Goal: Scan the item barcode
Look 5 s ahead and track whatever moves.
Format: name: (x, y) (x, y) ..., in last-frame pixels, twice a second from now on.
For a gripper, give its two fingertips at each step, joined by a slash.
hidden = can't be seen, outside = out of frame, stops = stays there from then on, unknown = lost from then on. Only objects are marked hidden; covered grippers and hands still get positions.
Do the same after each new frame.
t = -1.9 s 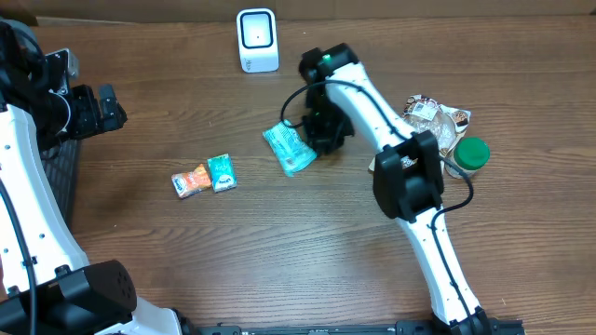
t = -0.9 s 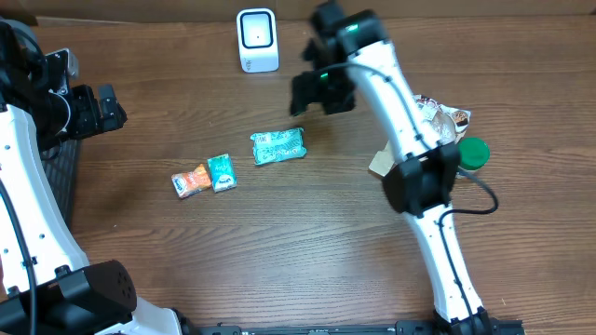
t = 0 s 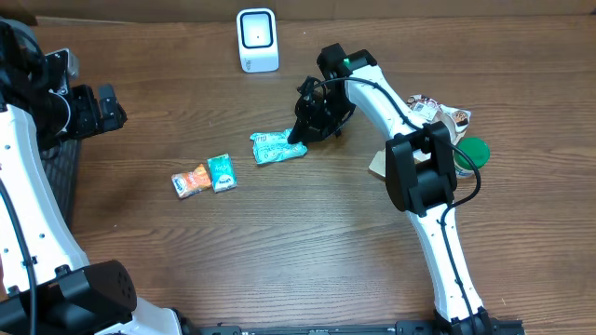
large teal wipes pack: (278, 146) (287, 120) (295, 93) (304, 67) (285, 41) (267, 15) (265, 12) (265, 12) (294, 10) (330, 7) (402, 85)
robot's right gripper: (291, 141)/(291, 141) (312, 102)/(312, 102) (323, 78)/(323, 78) (320, 68)/(320, 68) outside outside (268, 4)/(268, 4) (267, 5)/(267, 5) (272, 6)/(272, 6) (369, 26)/(369, 26) (430, 98)/(430, 98)

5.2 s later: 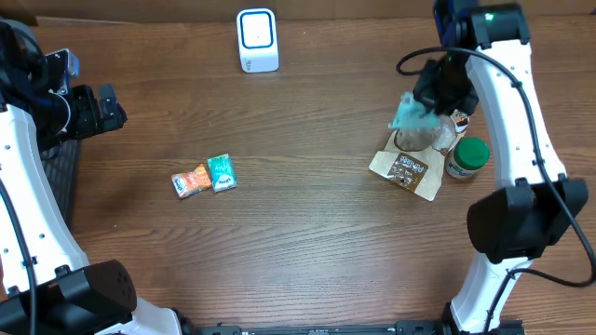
large teal wipes pack: (416, 113) (423, 141) (425, 147) stops
small teal tissue pack: (222, 173) (222, 173) (222, 173) (222, 173) (222, 173) (222, 173) (222, 173) (222, 174) (222, 175) (226, 176) (254, 148)
robot's right gripper: (431, 118)/(431, 118) (429, 127)/(467, 138) (396, 103)/(436, 111) (272, 112)/(303, 110) (230, 161)/(245, 158) (231, 179)/(243, 178) (226, 179)/(237, 178) (224, 183)/(235, 182) (228, 183)/(234, 183) (231, 192)/(231, 192) (258, 148)/(258, 148)

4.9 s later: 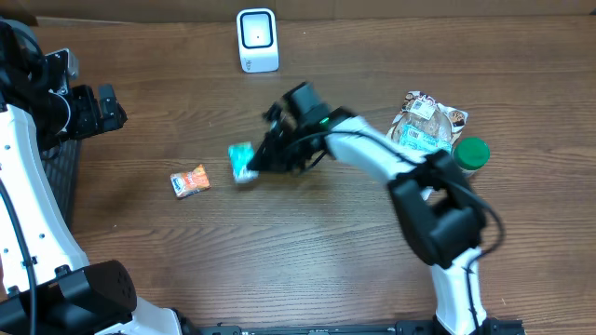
small teal tissue pack: (243, 162) (296, 90) (291, 65) (287, 40) (285, 11) hidden (260, 31) (261, 29) (262, 26) hidden (323, 73)
robot's right gripper: (252, 165)/(252, 165) (307, 104)/(307, 104) (299, 95)/(299, 95) (280, 67)/(280, 67) (299, 18)/(299, 18) (264, 4)/(264, 4) (266, 33)/(266, 33) (268, 35)/(269, 34) (269, 31)/(269, 31) (272, 31)/(272, 31) (337, 88)/(337, 88)

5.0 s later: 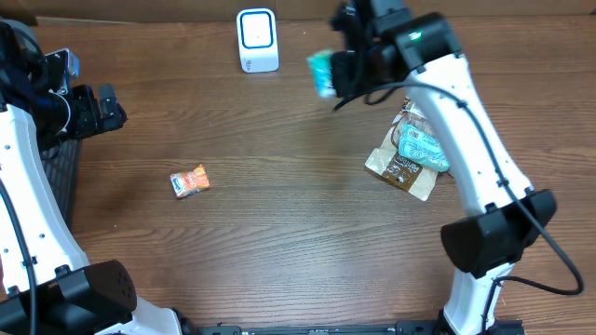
small teal tissue pack: (323, 73) (401, 124) (432, 138) (444, 138) hidden (446, 137) stops
small orange tissue pack: (190, 181) (190, 181) (190, 181) (190, 181) (190, 181) (190, 181) (190, 181) (187, 185) (200, 178) (257, 146) (270, 170)
robot's right gripper: (337, 88)/(337, 88) (410, 130)/(410, 130) (431, 134)/(437, 135) (412, 130)/(453, 139) (311, 122)/(348, 114) (224, 136)/(247, 128) (195, 174)/(213, 168) (196, 179)/(207, 176) (204, 184)/(204, 184) (273, 148)/(273, 148) (269, 180)/(292, 174)

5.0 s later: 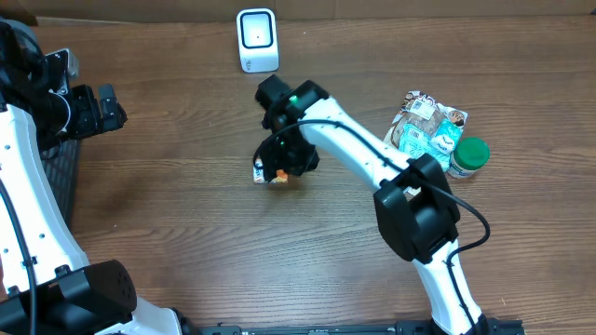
small orange tissue pack: (270, 170) (270, 170) (270, 170) (270, 172) (273, 164) (278, 153) (280, 152) (281, 152) (281, 154) (278, 134) (287, 99)
robot's right gripper: (269, 180)/(292, 174) (276, 152)/(289, 134) (274, 163)/(283, 148) (277, 170)/(283, 161) (281, 166)/(282, 166) (284, 155)/(297, 157) (296, 154)/(307, 152) (286, 153)/(296, 152) (291, 160)/(291, 160) (285, 151)/(285, 151) (303, 106)/(303, 106)

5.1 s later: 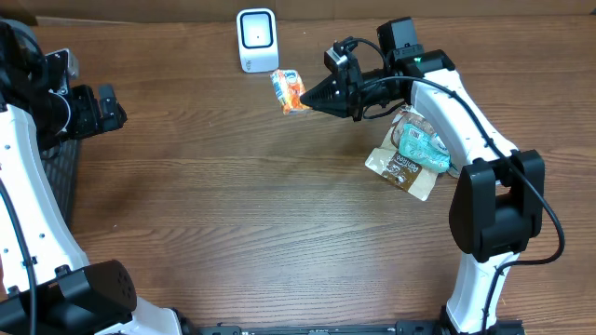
small orange tissue pack: (290, 91) (288, 66) (286, 40) (284, 15) (269, 10) hidden hidden hidden hidden (392, 92) (424, 123)
robot's right gripper: (305, 105)/(305, 105) (305, 104)/(305, 104) (298, 123)/(298, 123) (296, 29)/(296, 29) outside (262, 27)/(262, 27) (263, 34)/(263, 34) (266, 37)/(266, 37) (329, 49)/(329, 49) (407, 108)/(407, 108) (411, 127)/(441, 135)

